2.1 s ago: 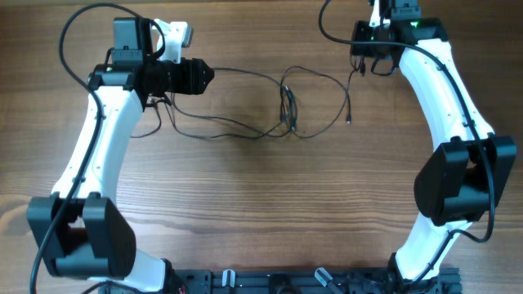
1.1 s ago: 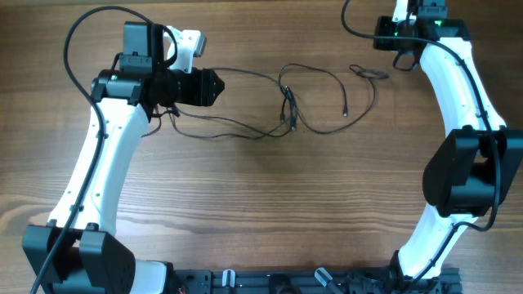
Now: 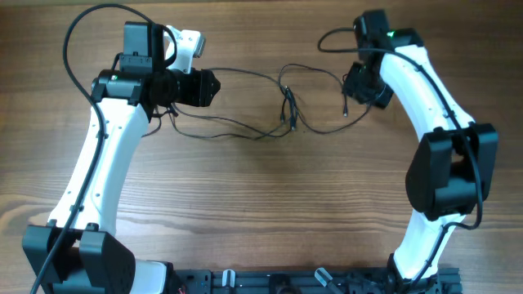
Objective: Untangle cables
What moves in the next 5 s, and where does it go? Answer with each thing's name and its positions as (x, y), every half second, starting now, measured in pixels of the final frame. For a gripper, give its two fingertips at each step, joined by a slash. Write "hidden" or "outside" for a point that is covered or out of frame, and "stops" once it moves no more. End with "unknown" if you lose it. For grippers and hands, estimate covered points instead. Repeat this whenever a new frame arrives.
robot's left gripper: (198, 81)/(219, 85) (198, 81)/(219, 86) (198, 81)/(219, 86) (198, 80)/(219, 85) (197, 75)/(218, 81) (194, 73)/(218, 79) stops
robot's right gripper: (353, 95)/(373, 103) (344, 124)/(363, 130) (340, 122)/(359, 129) (339, 116)/(357, 125) (338, 117)/(356, 126) (337, 115)/(356, 125) (337, 113)/(355, 123) (339, 117)/(358, 126) (340, 113)/(358, 122) (340, 117)/(359, 126) (343, 121)/(344, 121)

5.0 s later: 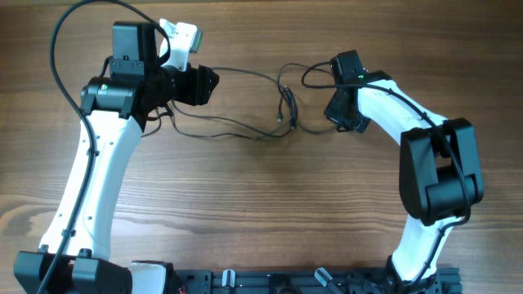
thin black cable: (330, 96) (320, 95) (324, 106) (327, 113) stops
robot's left gripper: (194, 71)/(218, 78) (193, 71)/(218, 78) (194, 72)/(219, 79) (201, 79)/(225, 86) (200, 73)/(226, 81) (200, 72)/(226, 80) (194, 71)/(222, 79) (185, 70)/(214, 77) stops
robot's right gripper: (343, 121)/(344, 121) (329, 116)/(329, 117) (349, 69)/(349, 69) (415, 28)/(416, 28) (371, 64)/(397, 69) (344, 95)/(368, 92) (318, 104)/(339, 99) (299, 117)/(318, 110) (302, 130)/(320, 123) stops

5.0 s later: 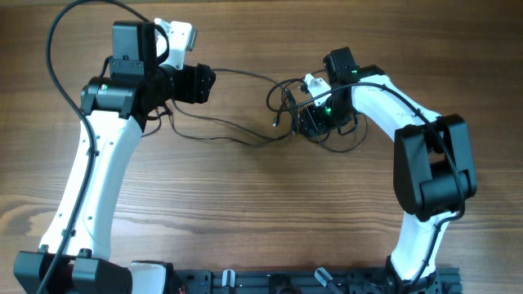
thin black cable: (327, 113) (327, 113) (326, 113) (326, 103) (337, 60) (362, 71) (363, 71) (449, 76) (506, 82) (509, 88) (508, 88)
thick black cable: (240, 105) (240, 105) (240, 104) (242, 101) (247, 90) (246, 98) (245, 103) stops
long thin black cable: (213, 120) (213, 120) (213, 120) (215, 115) (222, 95) (215, 94) stops
robot's left gripper: (185, 70)/(214, 77) (182, 68)/(213, 75) (182, 69)/(213, 76) (181, 69)/(213, 76) (182, 71)/(218, 79) (187, 73)/(223, 82) (189, 74)/(224, 83) (189, 76)/(223, 84) (191, 78)/(225, 87) (196, 84)/(228, 89) (200, 85)/(232, 91)
robot's right gripper: (301, 131)/(318, 125) (305, 132)/(315, 129) (308, 132)/(308, 132) (312, 106)/(312, 106) (357, 8)/(357, 8) outside outside outside outside outside outside

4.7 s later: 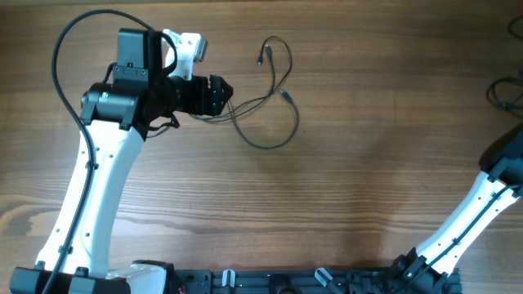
robot's left gripper: (200, 85)/(231, 91) (200, 85)/(232, 91) (205, 87)/(236, 93) (207, 87)/(238, 93) (207, 87)/(238, 94) (200, 85)/(234, 92) (182, 72)/(220, 81) (133, 67)/(171, 67) (122, 69)/(161, 65) (90, 75)/(127, 66) (94, 74)/(131, 65)
robot's right gripper: outside outside (514, 48)/(518, 50) (503, 49)/(506, 50) (498, 56)/outside outside outside (415, 6)/(462, 20) (312, 35)/(357, 29) (274, 68)/(312, 51) (239, 107)/(268, 85)

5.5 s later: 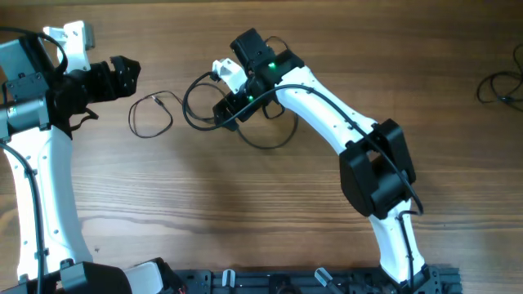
robot's right gripper: (217, 123)/(240, 100) (216, 125)/(237, 101) (215, 126)/(234, 102) (215, 126)/(234, 102) (217, 129)/(235, 107) (231, 124)/(232, 123) (235, 120)/(237, 119) (238, 118)/(248, 110) (228, 110)/(241, 99) (221, 113)/(234, 101) (221, 112)/(236, 101)

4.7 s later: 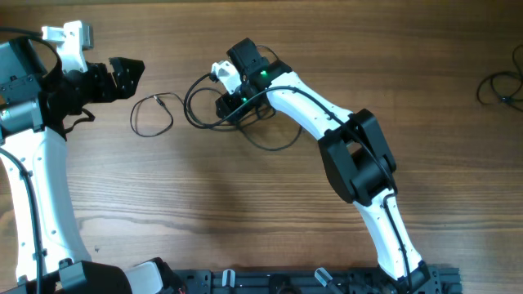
thick black cable: (248, 108) (248, 108) (248, 108) (248, 108) (249, 108) (249, 108) (249, 94) (260, 71) (315, 50) (390, 54) (472, 67)
robot's left gripper: (109, 67)/(143, 65) (109, 67)/(143, 65) (110, 66)/(145, 65) (110, 66)/(145, 65) (110, 66)/(145, 65) (111, 66)/(146, 65) (111, 66)/(146, 65) (112, 67)/(146, 65) (121, 67)/(154, 67) stops
robot's right gripper: (219, 114)/(232, 103) (223, 111)/(238, 100) (222, 112)/(237, 100) (222, 112)/(238, 101) (231, 109)/(233, 108) (230, 113)/(236, 108) (234, 111)/(234, 111) (258, 41)/(258, 41) outside outside outside

